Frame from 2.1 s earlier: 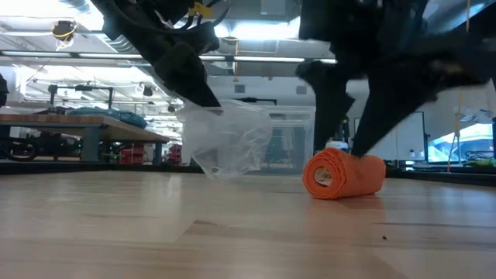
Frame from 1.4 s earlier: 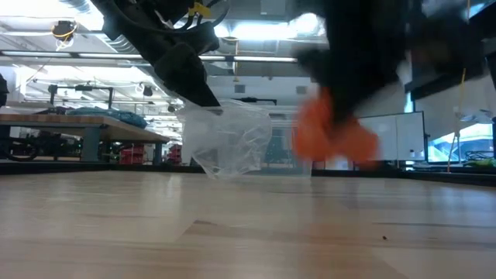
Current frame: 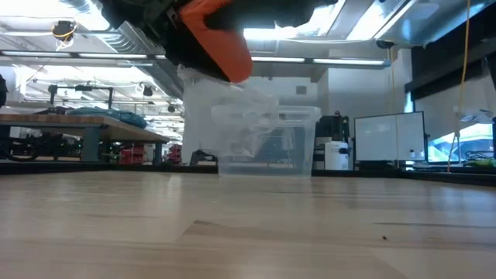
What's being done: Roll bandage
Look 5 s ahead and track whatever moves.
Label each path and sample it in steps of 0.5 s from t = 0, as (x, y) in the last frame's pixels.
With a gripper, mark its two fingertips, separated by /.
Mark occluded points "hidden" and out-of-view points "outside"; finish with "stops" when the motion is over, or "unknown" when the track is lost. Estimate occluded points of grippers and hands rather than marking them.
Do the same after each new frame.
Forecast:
orange bandage roll: (217, 40) (217, 40) (236, 71) (254, 84) (264, 83) (263, 100) (262, 115) (255, 118) (249, 121) (251, 120) (254, 124)
clear zip bag: (229, 113) (239, 107) (236, 93) (250, 84) (252, 84) (255, 96) (259, 110) (251, 114) (245, 111) stops
robot's left gripper: (232, 78)/(232, 78) (239, 71)/(239, 70) (234, 65)/(234, 64) (243, 46)/(243, 46) (246, 55)/(246, 55) (254, 36)/(254, 36) (244, 61)/(244, 61) (237, 73)/(237, 73) (236, 66)/(236, 66) stops
robot's right gripper: (209, 25)/(210, 25) (208, 25)/(208, 25) (230, 66)/(229, 63) (245, 85)/(246, 83) (253, 84)/(255, 82) (253, 95)/(255, 94) (248, 106)/(252, 106) (253, 51)/(257, 61) (307, 71)/(300, 71) (285, 76)/(280, 82) (292, 85)/(292, 85)

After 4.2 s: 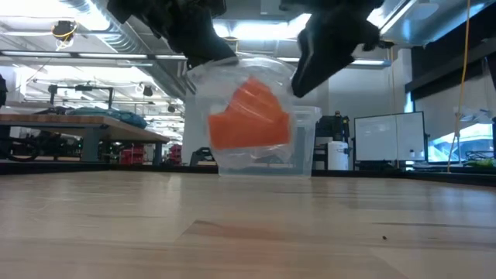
orange bandage roll: (250, 119) (252, 121) (254, 128) (259, 143) (260, 143) (260, 145) (259, 145) (273, 141) (288, 136) stops
clear zip bag: (245, 110) (247, 109) (248, 112) (267, 126) (268, 128) (269, 129) (266, 130) (274, 124) (284, 116) stops
robot's left gripper: (235, 64)/(235, 64) (235, 64)/(235, 64) (235, 64)/(235, 64) (241, 79)/(241, 74) (240, 79)/(240, 76) (240, 79)/(240, 76) (240, 79)/(240, 75) (239, 78)/(239, 75) (209, 65)/(207, 62) (225, 79)/(223, 77) (231, 80)/(229, 79)
robot's right gripper: (299, 95)/(294, 92) (280, 77)/(278, 82) (307, 94)/(307, 94) (349, 105)/(347, 106) (368, 89)/(357, 97) (322, 73)/(321, 77) (310, 90)/(310, 97) (300, 101)/(300, 101) (325, 84)/(325, 84) stops

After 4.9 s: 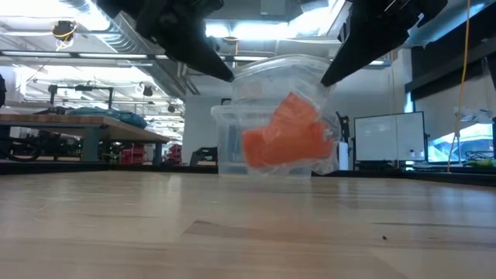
orange bandage roll: (288, 136) (286, 138) (284, 140) (278, 142) (273, 144) (274, 145) (276, 144) (277, 144) (276, 145) (277, 145) (276, 149)
clear zip bag: (284, 116) (287, 122) (290, 127) (286, 127) (283, 128) (283, 128) (284, 128) (285, 129) (284, 129) (284, 130) (282, 133)
robot's right gripper: (324, 84)/(324, 84) (325, 84)/(324, 84) (360, 72)/(359, 74) (250, 45)/(253, 49) (235, 70)/(238, 72) (239, 75)/(240, 75) (253, 78)/(253, 78) (243, 55)/(249, 58) (241, 73)/(244, 74) (240, 71)/(241, 71) (260, 78)/(260, 78)

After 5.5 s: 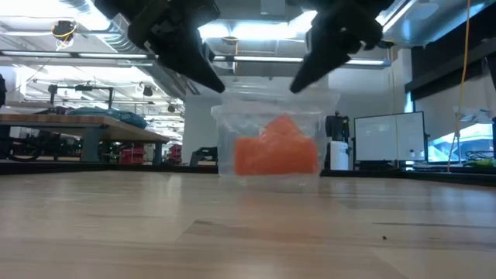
clear plastic bin lid: (266, 110) (266, 110) (266, 110) (266, 110) (266, 110) (266, 110) (266, 110) (266, 110) (265, 103) (268, 94) (294, 107)
robot's left gripper: (221, 91)/(220, 91) (210, 104)/(210, 104) (215, 98)/(215, 97) (205, 78)/(207, 76) (200, 92)/(209, 86) (206, 119)/(214, 109) (213, 119)/(221, 108) (217, 119)/(224, 108) (216, 109)/(224, 98) (215, 106)/(222, 94) (221, 97)/(227, 84)
robot's right gripper: (294, 90)/(294, 89) (339, 114)/(338, 114) (317, 69)/(314, 64) (320, 85)/(327, 86) (318, 105)/(327, 116) (314, 107)/(323, 119) (312, 108)/(321, 120) (310, 107)/(318, 119) (307, 98)/(315, 112) (300, 85)/(306, 101) (294, 73)/(299, 89)

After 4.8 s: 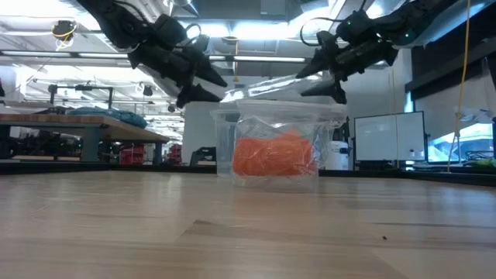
orange bandage roll: (274, 155) (279, 154) (284, 153) (283, 153) (283, 153) (283, 113) (283, 73) (286, 86) (289, 112) (293, 138) (293, 151)
clear zip bag: (283, 146) (289, 144) (296, 142) (295, 142) (295, 142) (290, 102) (285, 62) (288, 75) (291, 102) (295, 128) (295, 138)
clear plastic bin lid: (274, 87) (325, 138) (377, 189) stops
robot's left gripper: (218, 102)/(224, 89) (226, 94)/(231, 80) (229, 56)/(227, 40) (234, 40)/(231, 28) (225, 53)/(221, 41) stops
robot's right gripper: (297, 78)/(302, 94) (288, 62)/(290, 78) (305, 35)/(303, 52) (342, 28)/(332, 47) (319, 89)/(314, 95) (312, 105)/(312, 105) (301, 20)/(301, 20) (297, 48)/(297, 49) (293, 83)/(294, 83) (300, 101)/(301, 102) (296, 112)/(297, 113)

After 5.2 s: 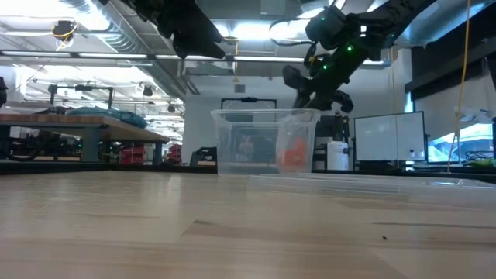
clear plastic bin lid: (377, 189) (377, 189) (377, 189) (380, 188) (383, 188) (386, 187) (386, 171) (385, 153) (363, 102) (338, 48) (329, 27)
robot's left gripper: (223, 56)/(221, 43) (222, 57)/(220, 43) (216, 81)/(214, 69) (239, 127)/(233, 122) (276, 153)/(263, 164) (281, 174)/(268, 194) (282, 171)/(273, 190) (282, 167)/(273, 186) (270, 80)/(266, 91) (276, 33)/(283, 30) (277, 1)/outside
robot's right gripper: (293, 112)/(300, 115) (285, 72)/(295, 78) (361, 51)/(357, 65) (393, 124)/(391, 127) (381, 169)/(385, 178) (383, 176)/(387, 187) (379, 154)/(381, 173) (358, 139)/(359, 149) (338, 88)/(338, 89) outside outside

